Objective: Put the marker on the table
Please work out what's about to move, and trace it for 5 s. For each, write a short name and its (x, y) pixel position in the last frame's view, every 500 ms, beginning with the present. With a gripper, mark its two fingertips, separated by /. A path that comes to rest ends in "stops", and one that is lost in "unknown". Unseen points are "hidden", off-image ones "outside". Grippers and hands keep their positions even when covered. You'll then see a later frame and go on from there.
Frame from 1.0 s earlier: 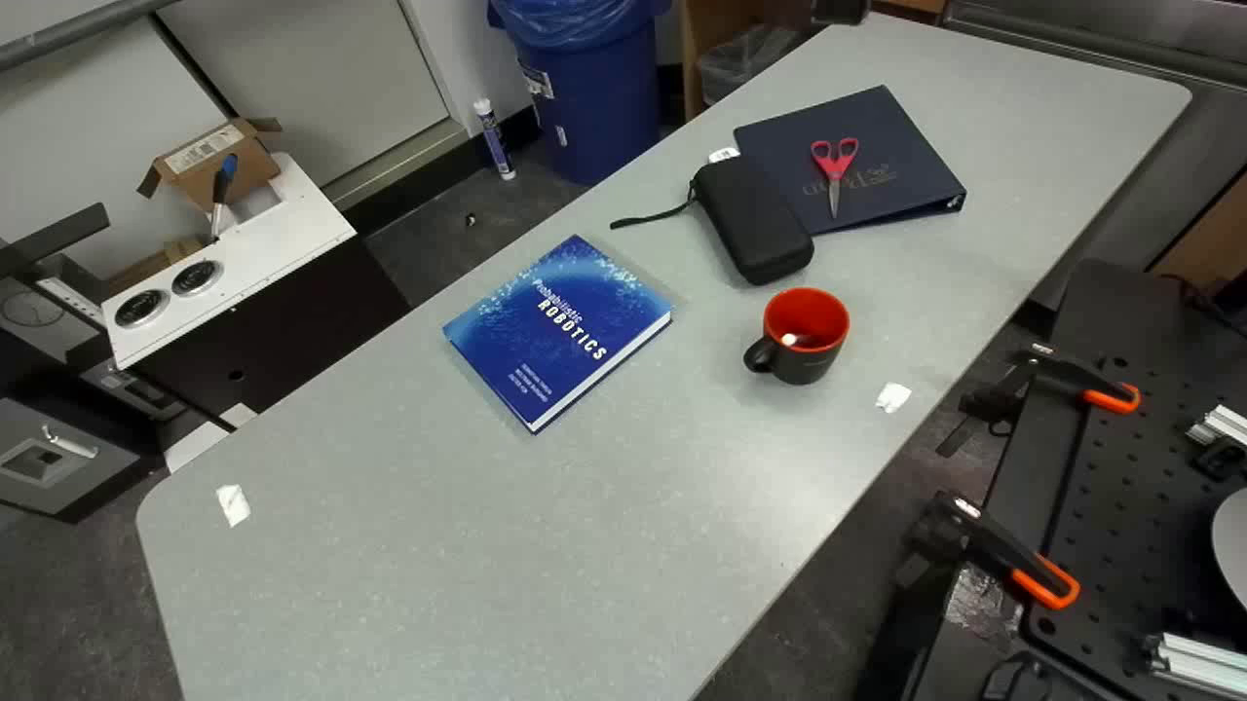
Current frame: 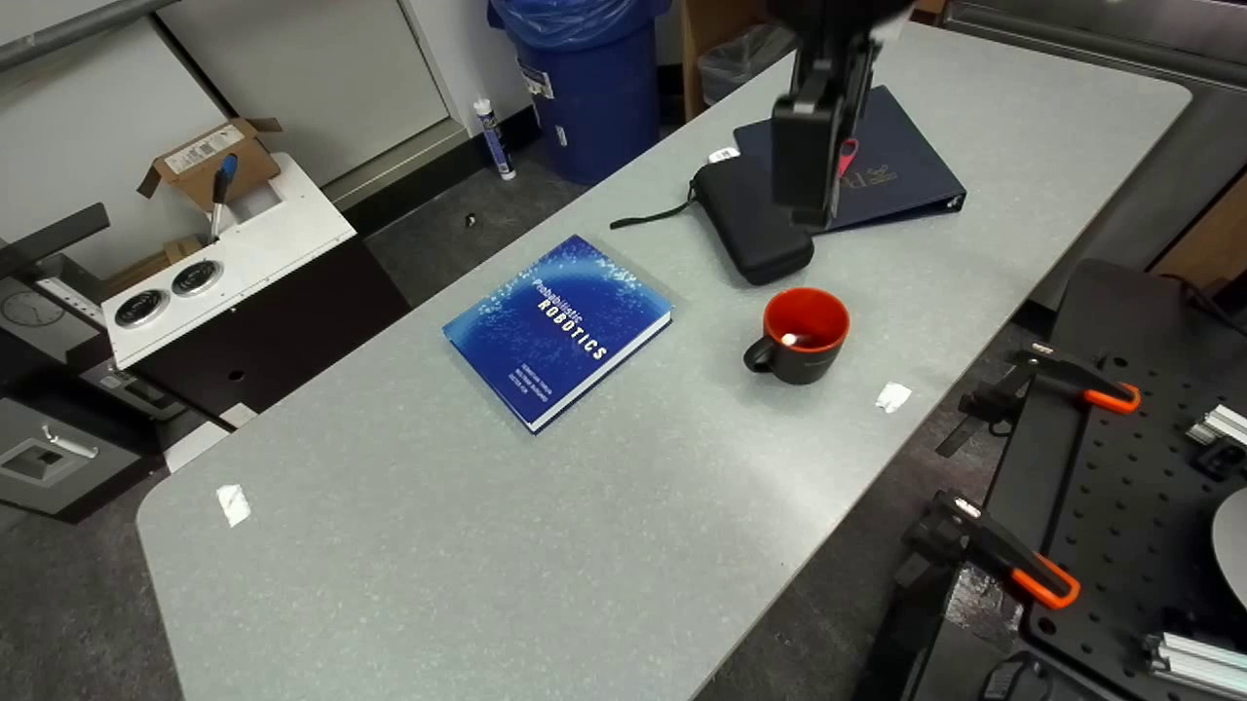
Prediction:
white and grey marker: (791, 347) (791, 347) (791, 347) hidden (790, 347) (784, 345) (781, 332) (765, 318) (721, 313) (706, 357) (659, 393)
black robot gripper: (803, 222)/(826, 189) (792, 336)/(810, 294) (784, 350)/(804, 307) (764, 370)/(792, 327) (755, 381)/(782, 347) (764, 368)/(779, 352) (771, 344)/(782, 335) (757, 328)/(770, 320) (713, 329)/(729, 321) (702, 370)/(716, 360) (655, 397)/(666, 388)

